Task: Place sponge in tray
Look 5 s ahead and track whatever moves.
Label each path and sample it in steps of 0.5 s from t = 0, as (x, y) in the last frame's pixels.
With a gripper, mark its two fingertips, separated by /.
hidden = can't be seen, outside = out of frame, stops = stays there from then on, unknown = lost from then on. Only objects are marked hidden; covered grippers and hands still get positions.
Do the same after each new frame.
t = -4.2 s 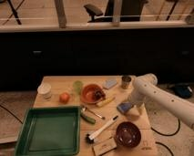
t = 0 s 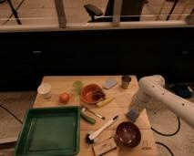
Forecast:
blue sponge: (133, 114) (134, 114) (133, 112) (132, 113) (132, 112) (131, 112) (129, 111) (127, 111) (125, 110) (123, 110) (121, 109)
robot's right gripper: (141, 117)/(127, 110) (141, 117)/(124, 109) (144, 119)/(124, 111) (143, 119)/(124, 110) (142, 118)/(124, 108) (138, 116)/(128, 110) (132, 113)/(131, 112) (131, 110)/(130, 110) (130, 107)/(129, 107) (125, 107)/(123, 106) (127, 107)/(121, 107)

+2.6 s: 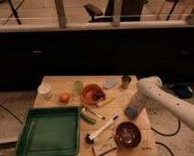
blue sponge: (131, 112) (129, 111) (127, 111) (125, 110) (123, 110) (121, 109) (119, 108) (116, 108) (112, 108) (109, 108) (105, 108)
robot's right gripper: (137, 115)/(128, 110) (132, 112)/(131, 112) (131, 110)/(130, 109) (129, 107)/(128, 107) (125, 107)/(121, 106) (125, 107)/(122, 107) (120, 107)/(115, 107) (115, 108)/(113, 108) (113, 108)/(111, 108) (111, 107)/(109, 107) (108, 107)/(105, 107)

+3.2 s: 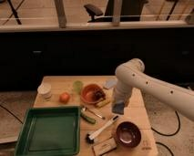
blue sponge: (118, 108) (115, 108) (111, 108) (107, 108) (103, 108) (100, 108) (96, 109) (92, 109) (89, 109) (85, 109) (81, 109)
robot's right gripper: (119, 108)/(117, 108) (113, 108)/(111, 108) (112, 108)/(109, 108) (111, 107)/(108, 107) (107, 107)/(105, 107) (103, 107)/(101, 107) (98, 107)/(96, 107) (96, 107)/(94, 107) (89, 107)/(88, 108) (83, 108)/(81, 109) (78, 110)/(77, 110)

